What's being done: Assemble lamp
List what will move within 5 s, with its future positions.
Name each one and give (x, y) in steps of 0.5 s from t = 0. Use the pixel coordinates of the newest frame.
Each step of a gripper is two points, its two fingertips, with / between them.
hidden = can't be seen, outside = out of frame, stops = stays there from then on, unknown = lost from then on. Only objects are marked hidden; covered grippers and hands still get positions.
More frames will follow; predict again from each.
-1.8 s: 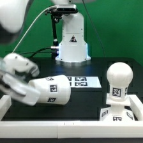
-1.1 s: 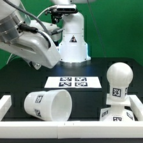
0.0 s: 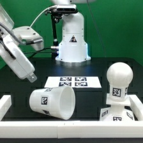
white lamp shade with tags: (53, 103) (56, 99) (59, 96) (61, 92) (63, 89) (65, 88) (65, 88) (64, 89) (64, 90) (66, 89) (69, 89)
gripper: (24, 68)/(32, 79) (29, 72)/(24, 84) (30, 74)/(24, 84) (39, 81)/(27, 89) (40, 85)/(30, 94) (41, 88)/(31, 96) (41, 88)/(31, 96) (40, 89)/(32, 97) (38, 90)/(30, 99) (38, 89)/(31, 99) (42, 90)/(36, 102)

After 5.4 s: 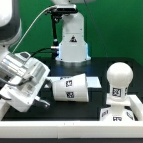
white lamp shade with tags: (71, 89) (72, 89) (69, 84) (65, 79) (62, 64) (66, 58) (71, 45) (79, 43) (86, 40) (94, 42) (103, 48)
gripper: (53, 91)/(47, 105) (57, 95)/(53, 106) (55, 99)/(54, 101) (54, 99)/(54, 100) (46, 64)/(45, 65) (48, 65)/(48, 66) (63, 39)/(63, 39) (68, 40)/(69, 40) (76, 27)/(77, 28) (86, 30)/(87, 30) (104, 35)/(106, 35)

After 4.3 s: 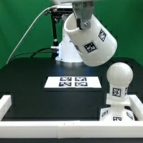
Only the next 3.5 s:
white lamp shade with tags: (91, 39) (100, 45) (108, 51) (112, 57) (117, 56) (122, 59) (117, 78) (117, 78)
white light bulb: (119, 80) (121, 79) (122, 78) (121, 77) (119, 75) (119, 74) (118, 75) (118, 75)
white lamp base: (118, 112) (119, 111) (120, 110) (120, 109) (118, 107) (118, 106) (117, 105) (117, 105)
gripper: (82, 28)/(82, 29) (95, 35)/(96, 36) (107, 43)/(109, 44) (110, 52)/(111, 53) (118, 51)/(120, 52) (129, 56)/(131, 57) (124, 55)/(134, 60) (118, 51)/(141, 66)

